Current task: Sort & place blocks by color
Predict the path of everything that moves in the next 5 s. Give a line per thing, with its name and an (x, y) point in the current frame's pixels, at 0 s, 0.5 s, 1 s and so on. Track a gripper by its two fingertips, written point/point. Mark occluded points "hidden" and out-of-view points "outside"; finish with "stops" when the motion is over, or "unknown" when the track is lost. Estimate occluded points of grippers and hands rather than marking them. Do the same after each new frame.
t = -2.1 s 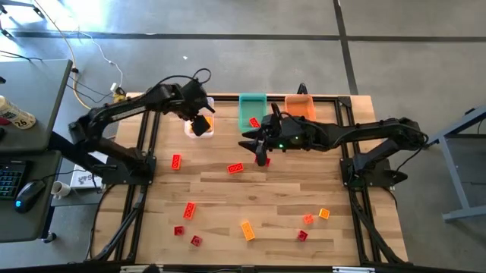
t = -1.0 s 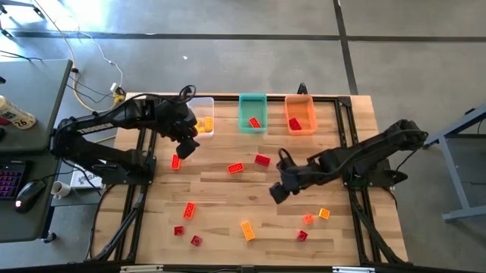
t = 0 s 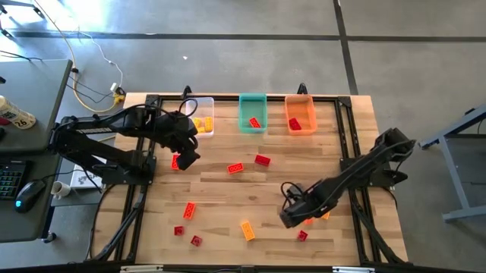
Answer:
small square orange brick: (308, 219) hidden hidden hidden hidden hidden hidden hidden hidden hidden (254, 122)
robot's right gripper: (294, 217)/(302, 213) (302, 222)/(310, 217) (305, 221)/(313, 216) (307, 222)/(315, 218) (305, 222)/(314, 217) (306, 222)/(314, 218) (304, 221)/(309, 218) (281, 209)/(286, 207) (260, 186)/(265, 185) (245, 160)/(249, 159) (247, 127)/(250, 125)

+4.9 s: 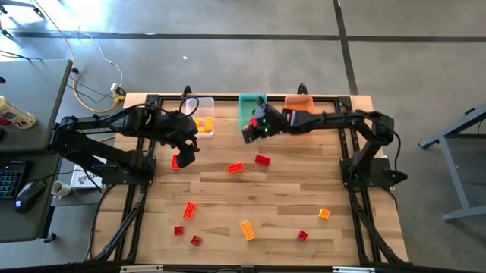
small square orange brick: (254, 123) (257, 117) (259, 115) (261, 113) hidden hidden (260, 108) stops
robot's left gripper: (196, 140)/(199, 150) (196, 140)/(199, 150) (196, 141)/(199, 150) (196, 148)/(198, 157) (190, 160)/(191, 170) (180, 180)/(178, 191) (167, 195)/(165, 208) (168, 207)/(168, 220) (172, 218)/(172, 232) (174, 221)/(175, 235) (177, 223)/(177, 236)
robot's right gripper: (245, 133)/(249, 131) (257, 122)/(260, 119) (258, 124)/(261, 122) (256, 124)/(263, 121) (252, 121)/(259, 116) (246, 129)/(253, 123) (245, 139)/(252, 133) (249, 144)/(256, 137) (254, 146)/(260, 138) stops

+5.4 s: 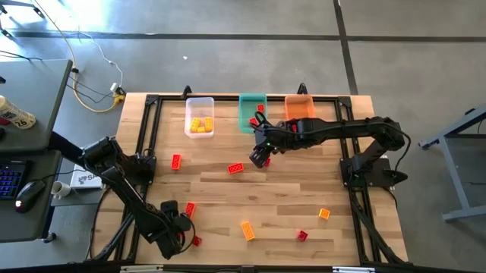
small square red brick: (179, 234) (186, 226) (193, 218) (201, 208) (212, 196) (221, 186) (226, 182) (228, 184) (229, 184) (229, 181) (232, 175)
robot's left gripper: (177, 223)/(178, 234) (179, 226)/(178, 231) (187, 226)/(186, 231) (201, 205)/(201, 211) (213, 199)/(211, 203) (222, 188)/(220, 191) (226, 183)/(223, 185) (228, 182)/(226, 184) (229, 186)/(226, 187) (230, 182)/(226, 184) (232, 173)/(227, 176)
robot's right gripper: (254, 150)/(261, 142) (254, 155)/(260, 147) (244, 170)/(248, 161) (241, 185)/(242, 174) (232, 187)/(229, 175) (230, 189)/(226, 177) (228, 190)/(224, 178) (227, 188)/(224, 177) (226, 188)/(225, 183) (226, 186)/(225, 181) (230, 181)/(229, 177)

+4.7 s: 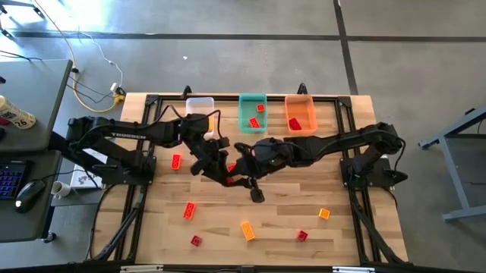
small square red brick: (229, 180) (233, 173) hidden hidden hidden hidden hidden hidden (302, 118) stops
robot's left gripper: (230, 181)/(227, 184) (232, 167)/(228, 171) (234, 149)/(232, 154) (235, 130)/(236, 136) (232, 115)/(235, 122) (229, 108)/(233, 115) (227, 105)/(232, 112) (226, 103)/(231, 110) stops
robot's right gripper: (227, 185)/(226, 180) (232, 177)/(232, 173) (245, 157)/(247, 153) (264, 139)/(266, 136) (282, 124)/(285, 122) (295, 110)/(298, 108) (297, 108)/(300, 107) (295, 115)/(298, 113) (299, 120)/(302, 119) (299, 121)/(304, 117) (300, 116)/(306, 112)

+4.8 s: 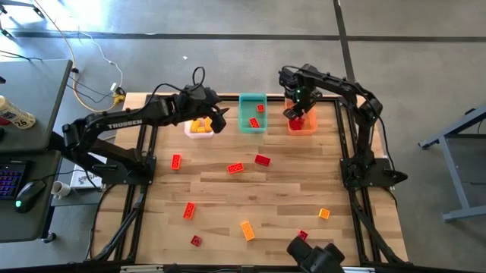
long orange brick: (235, 168) (235, 168) (235, 168) (235, 168) (235, 168) (235, 168) (235, 168) (235, 168) (236, 168) (237, 167) (241, 156)
robot's left gripper: (223, 101)/(228, 108) (219, 110)/(224, 118) (220, 121)/(226, 130) (225, 138)/(230, 147) (230, 155)/(233, 165) (233, 161)/(236, 171) (233, 161)/(236, 171) (232, 161)/(235, 171) (232, 163)/(234, 173) (232, 166)/(234, 172) (238, 157)/(239, 161)
robot's right gripper: (300, 119)/(305, 115) (300, 111)/(305, 107) (297, 111)/(303, 107) (290, 121)/(296, 118) (286, 129)/(292, 125) stops

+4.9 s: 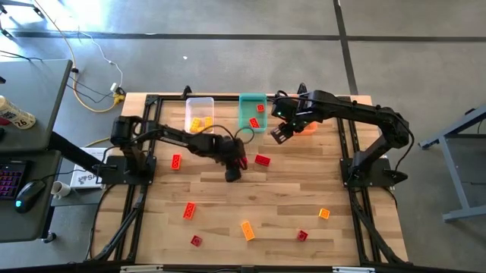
long orange brick: (240, 162) (244, 132) (245, 108) (245, 111) hidden hidden hidden (245, 120) stops
robot's left gripper: (237, 161)/(238, 165) (244, 133)/(246, 137) (244, 109)/(247, 112) (243, 114)/(246, 116) (244, 119)/(247, 122) (245, 117)/(250, 121) (243, 112)/(247, 116) (219, 118)/(223, 125) (203, 129)/(207, 137) (203, 141)/(205, 150) (203, 148)/(204, 158)
robot's right gripper: (284, 132)/(290, 128) (275, 128)/(281, 124) (269, 125)/(275, 122) (270, 123)/(276, 119) (270, 123)/(276, 119) (270, 123)/(276, 120) (269, 128)/(274, 124) (269, 139)/(274, 134) (272, 155)/(280, 148) (285, 175)/(294, 167) (296, 192)/(302, 181)

